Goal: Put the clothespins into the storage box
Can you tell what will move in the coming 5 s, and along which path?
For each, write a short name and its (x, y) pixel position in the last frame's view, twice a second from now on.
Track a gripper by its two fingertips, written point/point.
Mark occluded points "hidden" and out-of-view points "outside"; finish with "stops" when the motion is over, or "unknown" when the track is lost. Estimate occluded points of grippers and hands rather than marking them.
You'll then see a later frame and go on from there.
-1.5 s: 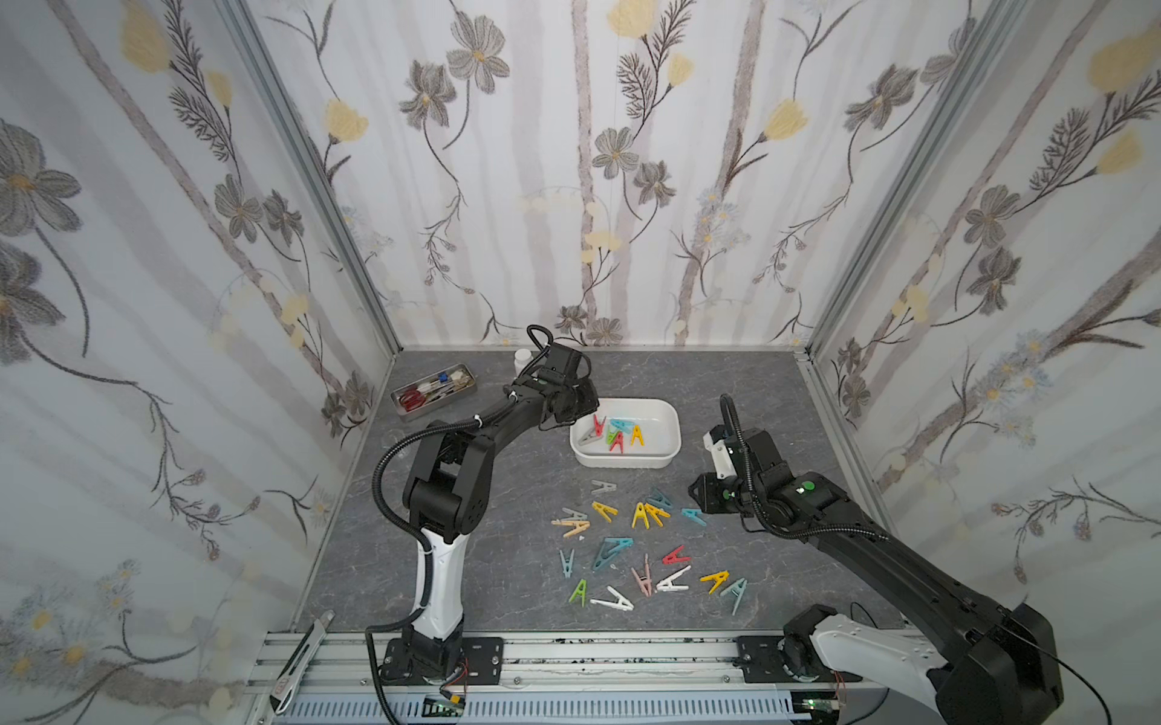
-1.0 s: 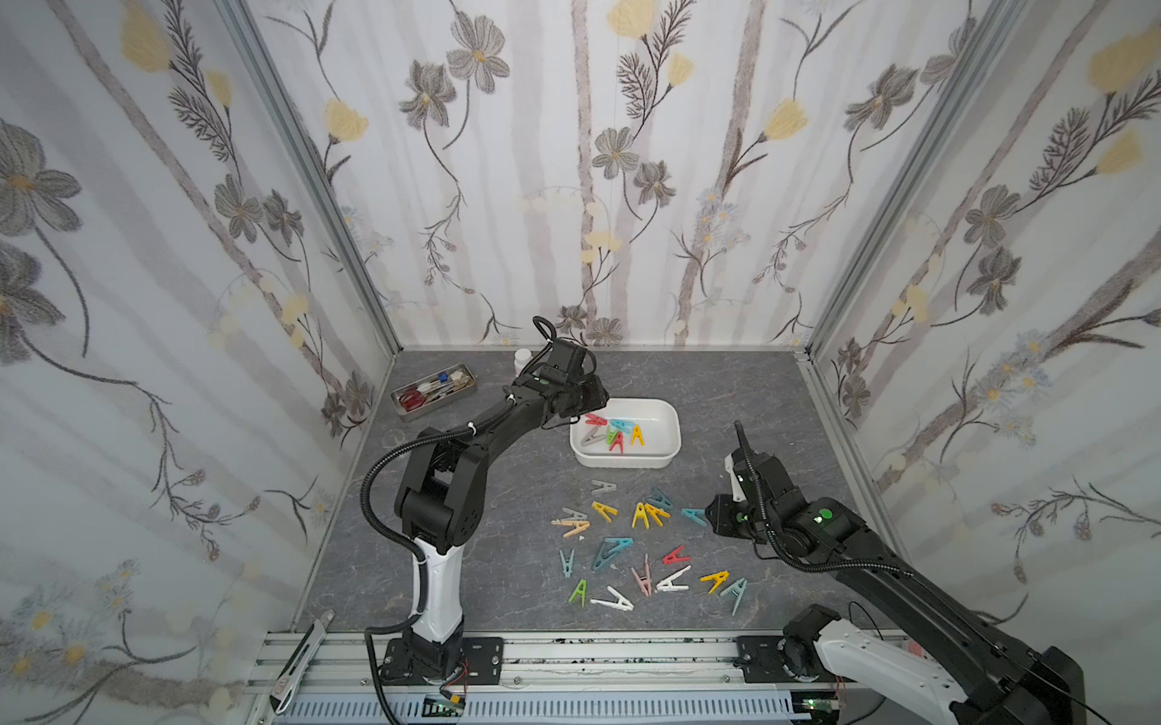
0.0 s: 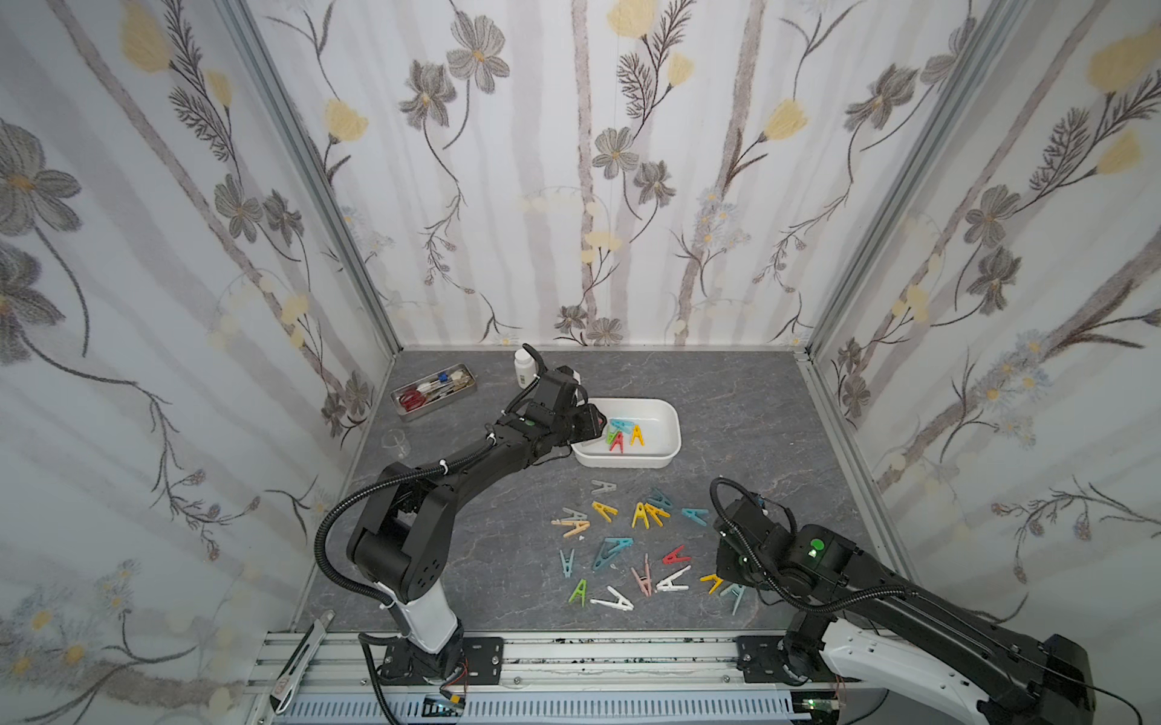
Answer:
pale teal clothespin: (735, 593) hidden hidden hidden (697, 497) (649, 411) (649, 417) (657, 429) hidden hidden hidden
robot's left gripper: (590, 424)/(605, 420) (586, 427)/(601, 423) (584, 427)/(600, 423) (583, 427)/(598, 422) (584, 422)/(599, 417) (554, 434)/(571, 428) (539, 456)/(556, 449) (536, 466)/(554, 458) (544, 480)/(561, 474) (553, 538)/(568, 535) (551, 555)/(566, 551)
robot's right gripper: (719, 560)/(734, 564) (727, 590)/(743, 596) (725, 594)/(737, 599) (728, 590)/(728, 590) (705, 505)/(705, 505) (654, 420)/(654, 420) (643, 424)/(644, 424) (646, 420)/(655, 419) (642, 410)/(650, 409) (639, 436)/(647, 434) (635, 433)/(643, 431)

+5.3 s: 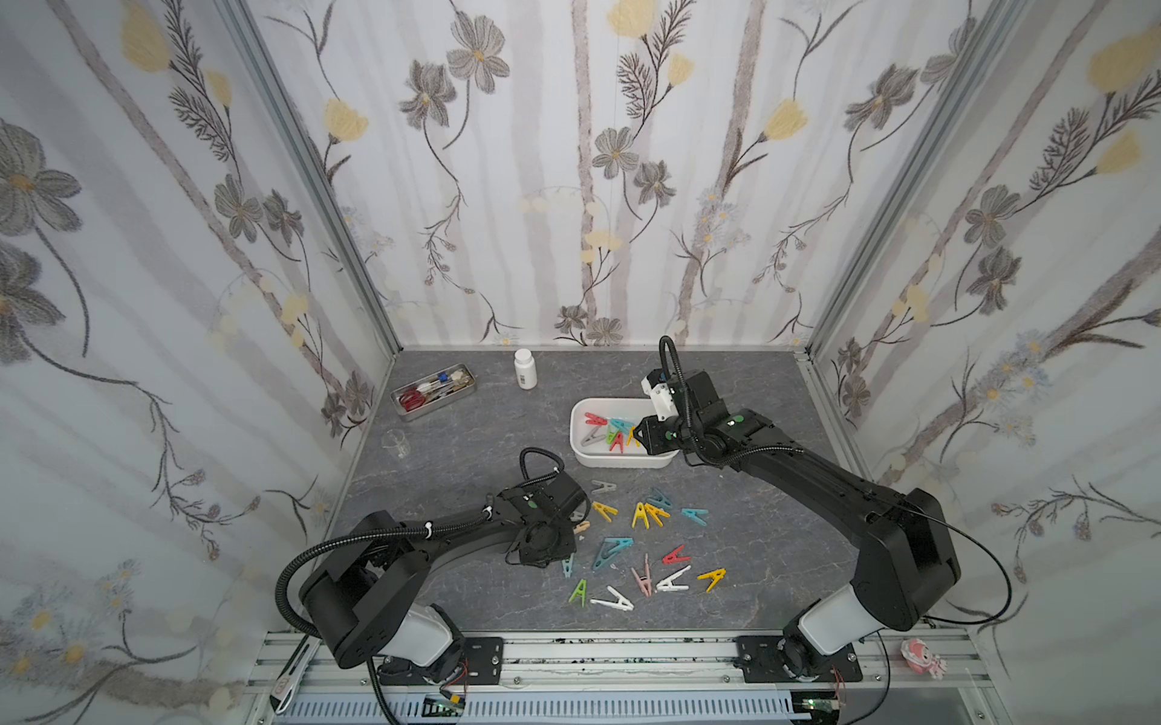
pale teal clothespin: (566, 562) (566, 563) (568, 555) (585, 503) (604, 448) (614, 424) stops
robot's left gripper: (552, 556)/(564, 553) (558, 559)/(568, 556) (563, 559)/(565, 559) (574, 514)/(575, 513) (598, 438)/(599, 437) (613, 407)/(614, 407) (605, 416)/(611, 415) (602, 414)/(613, 412) (595, 414)/(613, 411) (574, 424)/(597, 421) (561, 423)/(583, 418)
robot's right gripper: (634, 434)/(642, 432) (636, 440)/(644, 439) (636, 440)/(643, 438) (637, 437)/(645, 436) (655, 448)/(664, 447) (680, 484)/(691, 484) (698, 514)/(709, 516) (697, 517)/(708, 519) (698, 520)/(709, 523) (699, 542)/(713, 546) (703, 574)/(720, 580)

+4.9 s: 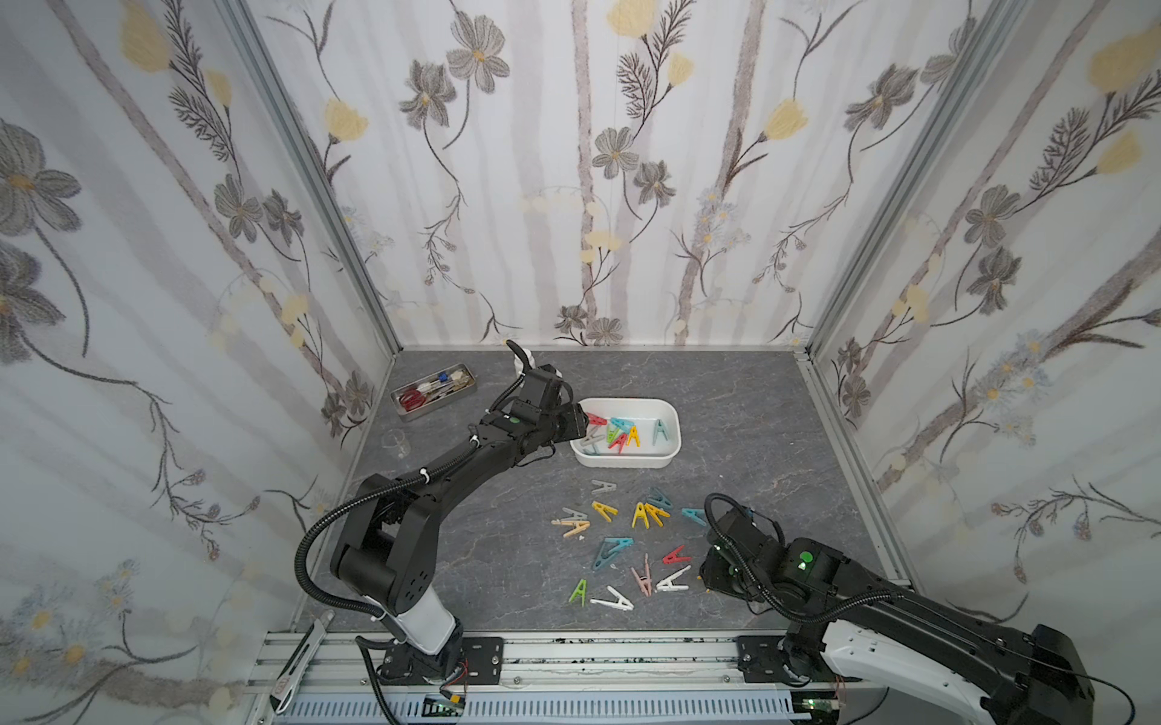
yellow clothespin: hidden hidden hidden hidden (695, 529) hidden hidden (649, 433) hidden hidden hidden
robot's left gripper: (565, 424)/(586, 419) (559, 424)/(579, 419) (556, 425)/(577, 419) (556, 424)/(576, 419) (556, 427)/(576, 419) (541, 438)/(562, 429) (530, 447)/(551, 437) (524, 451)/(546, 441) (540, 463)/(560, 456) (550, 506)/(568, 503) (564, 528)/(581, 529)
robot's right gripper: (702, 571)/(719, 577) (706, 584)/(721, 589) (708, 584)/(720, 588) (715, 582)/(715, 582) (689, 497)/(689, 497) (656, 436)/(656, 436) (644, 424)/(645, 424) (641, 420)/(648, 419) (648, 421)/(655, 419) (642, 439)/(649, 437) (639, 438)/(646, 437)

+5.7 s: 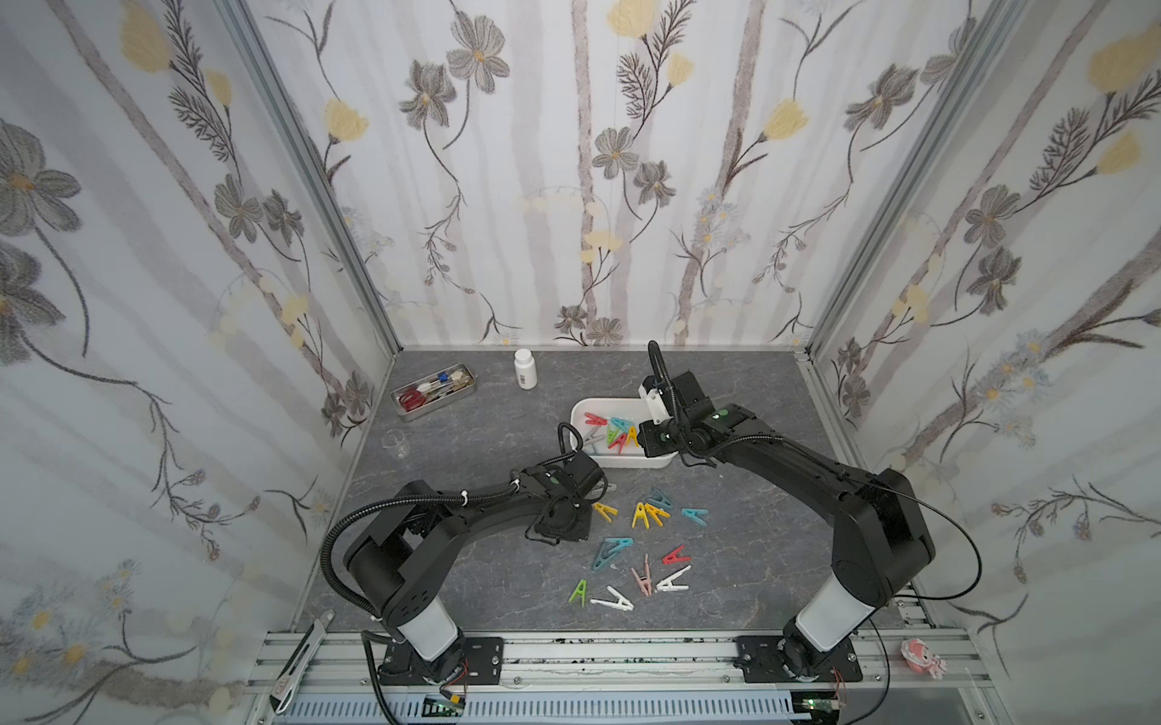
robot's left gripper: (569, 532)/(577, 533) (574, 527)/(577, 528) (582, 508)/(583, 508) (596, 462)/(596, 462) (621, 417)/(622, 417) (622, 410)/(630, 408) (616, 411)/(625, 410) (606, 434)/(619, 433) (594, 455)/(607, 454) stops
robot's right gripper: (639, 439)/(646, 438) (638, 438)/(645, 436) (634, 432)/(641, 431) (645, 436)/(652, 435) (672, 445)/(680, 444) (681, 451)/(689, 450) (682, 449)/(691, 448) (671, 480)/(681, 478) (695, 510)/(708, 509) (690, 516)/(704, 515) (691, 519)/(699, 518)

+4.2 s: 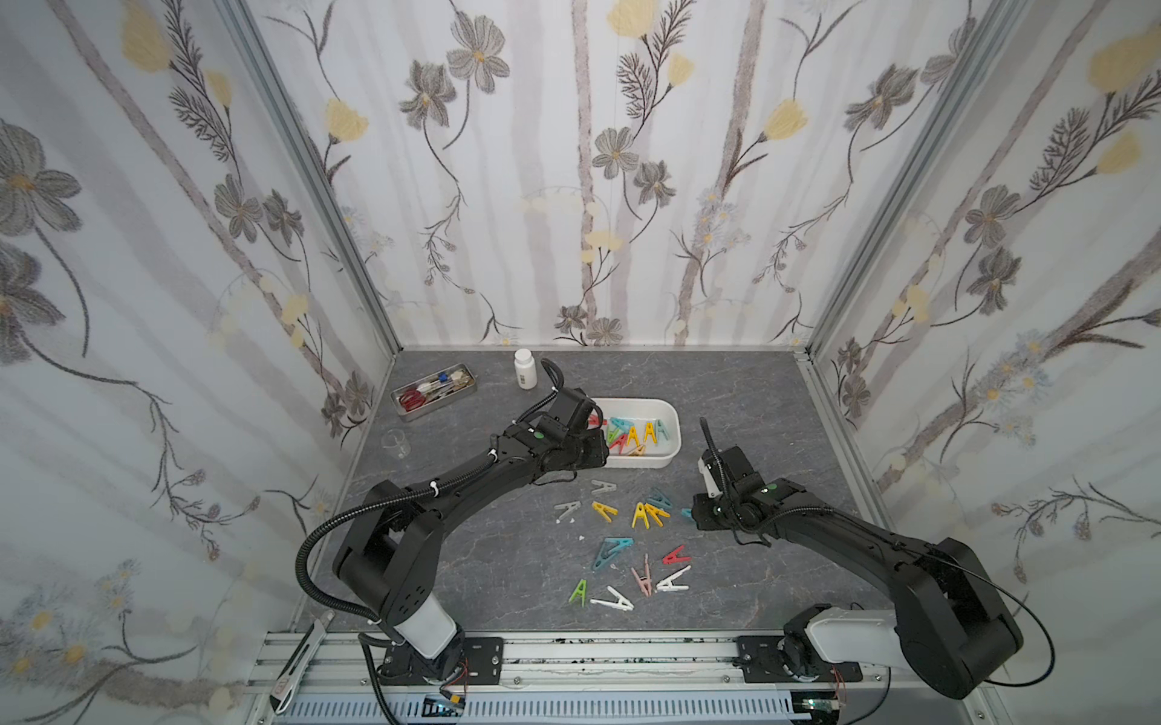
blue clothespin: hidden hidden hidden hidden (657, 420) (643, 419) (633, 423) stops
robot's left gripper: (595, 454)/(608, 452) (592, 454)/(604, 452) (589, 452)/(602, 450) (577, 455)/(589, 452) (562, 458)/(575, 454) (542, 464)/(557, 460) (540, 463)/(556, 458) (545, 467)/(561, 463) (554, 494)/(570, 492) (564, 507)/(579, 509) (564, 508)/(577, 510)
robot's right gripper: (693, 515)/(707, 514) (690, 517)/(702, 517) (692, 519)/(696, 519) (693, 504)/(693, 504) (661, 437)/(662, 437) (639, 422)/(639, 422) (635, 426)/(636, 426) (633, 422)/(641, 421) (626, 425)/(634, 423) (637, 438)/(646, 436) (645, 446)/(653, 444)

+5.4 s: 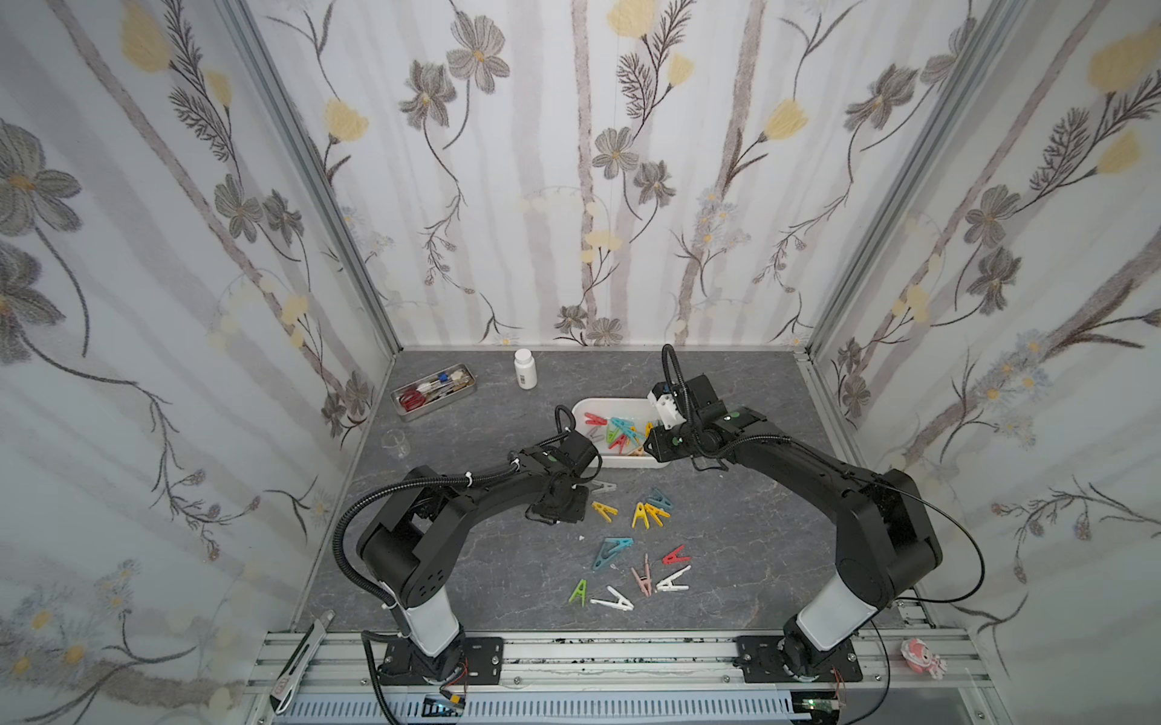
robot's left gripper: (563, 513)/(574, 515) (566, 514)/(571, 514) (572, 502)/(573, 502) (601, 434)/(602, 433) (618, 415)/(621, 414) (612, 415)/(625, 413) (607, 414)/(622, 411) (590, 443)/(609, 441) (582, 473)/(601, 471) stops
robot's right gripper: (646, 447)/(654, 445) (646, 448)/(655, 446) (644, 447)/(652, 445) (636, 447)/(644, 445) (652, 463)/(660, 461) (659, 464)/(668, 462) (655, 463)/(664, 461) (672, 494)/(682, 492) (671, 540)/(681, 537) (669, 576)/(680, 572) (672, 588)/(686, 583)

